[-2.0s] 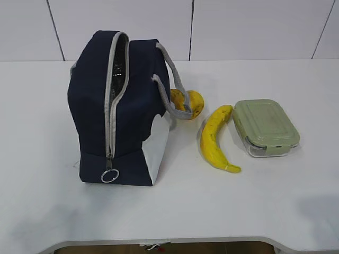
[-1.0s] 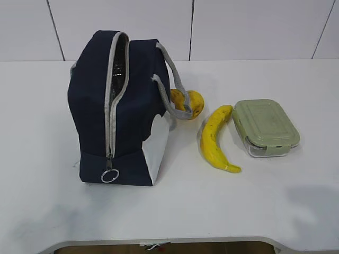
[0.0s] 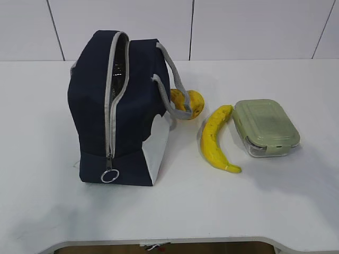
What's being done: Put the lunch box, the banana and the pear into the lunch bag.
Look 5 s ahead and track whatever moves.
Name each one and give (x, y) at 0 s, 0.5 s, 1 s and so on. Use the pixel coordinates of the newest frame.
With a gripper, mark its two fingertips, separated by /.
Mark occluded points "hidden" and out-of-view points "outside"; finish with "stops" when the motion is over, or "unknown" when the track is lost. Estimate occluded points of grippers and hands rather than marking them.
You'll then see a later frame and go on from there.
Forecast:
robot's right gripper: outside (317, 162)/outside (283, 135)/(302, 138) (303, 98)/(317, 105) (297, 95)/(310, 103) (293, 97)/(310, 108) (285, 107)/(301, 116) (281, 111)/(296, 119) (277, 115)/(291, 122) (276, 117)/(289, 124) (272, 117)/(283, 125)

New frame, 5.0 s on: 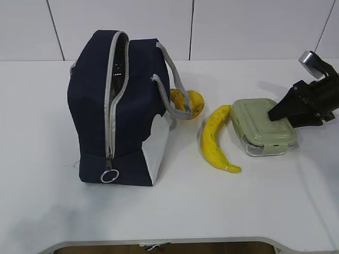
robot's right gripper: (272, 117)/(283, 125) (273, 117)/(281, 123) (273, 117)/(282, 123) (272, 117)/(282, 123) (272, 117)/(283, 125) (270, 117)/(282, 127) (270, 117)/(284, 128) (269, 115)/(282, 125) (267, 112)/(279, 122) (267, 115)/(278, 124) (268, 115)/(277, 123)

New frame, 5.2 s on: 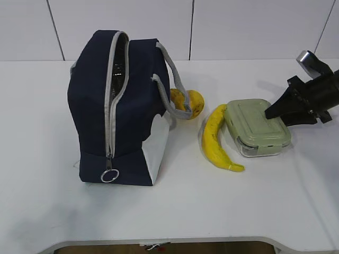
green-lidded lunch box: (257, 127) (264, 126) (262, 123) (262, 120) (259, 110) (252, 91) (245, 72) (209, 53) (180, 38) (169, 35) (167, 35)
robot's left gripper: outside outside outside outside outside outside outside outside outside/(13, 94) (35, 61)/(48, 55) (75, 68)/(88, 64)
robot's right gripper: (268, 115)/(277, 123) (275, 113)/(284, 120) (273, 111)/(283, 118) (273, 110)/(282, 117) (275, 97)/(285, 106) (276, 75)/(285, 85) (260, 60)/(269, 71) (220, 44)/(228, 58) (198, 24)/(205, 40) (187, 23)/(194, 40) (186, 21)/(193, 38)

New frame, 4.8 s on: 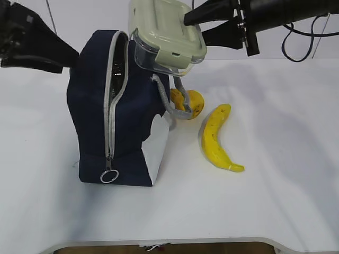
navy and white lunch bag: (121, 109) (123, 106) (122, 105) (120, 104) (118, 101) (121, 100) (127, 102) (127, 103) (128, 105) stops
green-lidded lunch box: (167, 35) (166, 34) (166, 33) (167, 41) (168, 58) (172, 73) (154, 92) (142, 108) (138, 116) (137, 120) (137, 120)
robot's left gripper: (65, 66)/(77, 61) (83, 72)/(96, 67) (73, 76)/(90, 71) (85, 84)/(85, 84) (85, 65)/(85, 65) (108, 60)/(108, 60) (118, 61)/(118, 61) (115, 60)/(115, 60) (116, 75)/(116, 75) stops
robot's right gripper: (187, 22)/(194, 39) (186, 21)/(193, 38) (186, 20)/(193, 38) (177, 16)/(184, 34) (181, 38)/(190, 52) (186, 57)/(198, 68) (163, 78)/(175, 87) (152, 97)/(164, 105) (154, 106)/(165, 115) (154, 112)/(165, 120) (150, 110)/(166, 122)

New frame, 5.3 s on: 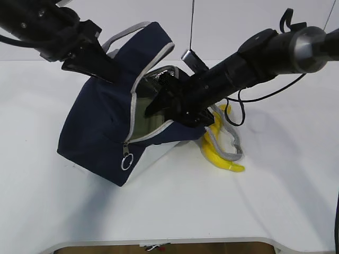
navy and white lunch bag: (130, 107) (130, 107) (128, 110) (123, 110) (108, 114) (104, 115) (103, 115) (103, 115) (106, 113) (110, 111) (114, 109)
green-lidded lunch box: (137, 121) (137, 122) (135, 124) (130, 125) (110, 128) (103, 129) (102, 130) (102, 130) (106, 129) (112, 127) (119, 126)
yellow banana: (215, 139) (215, 139) (215, 139) (215, 139) (215, 139) (215, 139) (215, 139) (215, 139) (209, 122) (199, 98) (190, 75)
robot's left gripper: (116, 76)/(116, 76) (115, 77)/(115, 77) (112, 88)/(112, 88) (96, 90)/(96, 90) (67, 95)/(67, 95) (59, 98)/(59, 98) (59, 98)/(59, 98) (59, 98)/(59, 98) (59, 98)/(59, 98) (60, 97)/(60, 97) (82, 82)/(82, 82)
robot's right gripper: (148, 113)/(165, 126) (156, 97)/(176, 105) (179, 84)/(200, 87) (205, 67)/(228, 67) (216, 92)/(240, 91) (214, 119)/(237, 118) (205, 123)/(227, 124) (200, 131)/(223, 134) (207, 135)/(221, 137) (206, 121)/(218, 122) (184, 61)/(197, 66)

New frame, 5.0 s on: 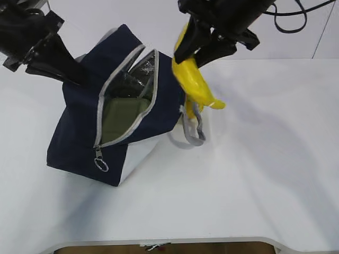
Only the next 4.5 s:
navy and white lunch bag: (114, 108) (113, 104) (113, 101) (113, 101) (99, 104) (87, 106) (85, 106) stops
green-lidded lunch box: (119, 126) (115, 121) (113, 118) (114, 118) (98, 124) (87, 128) (85, 128) stops
yellow banana: (190, 73) (152, 89) (133, 85) (125, 100) (102, 104) (85, 105) (82, 106) stops
robot's left gripper: (84, 80)/(84, 80) (94, 64)/(94, 64) (95, 62)/(95, 62) (95, 62)/(95, 62) (77, 69)/(77, 69) (32, 86)/(32, 86) (28, 88)/(28, 88) stops
robot's right gripper: (178, 58)/(192, 64) (142, 75)/(155, 82) (121, 60)/(134, 68) (115, 58)/(134, 70) (114, 51)/(141, 64) (172, 50)/(198, 46) (172, 75)/(193, 67) (168, 81)/(186, 72) (167, 87)/(185, 77) (167, 99)/(184, 89)

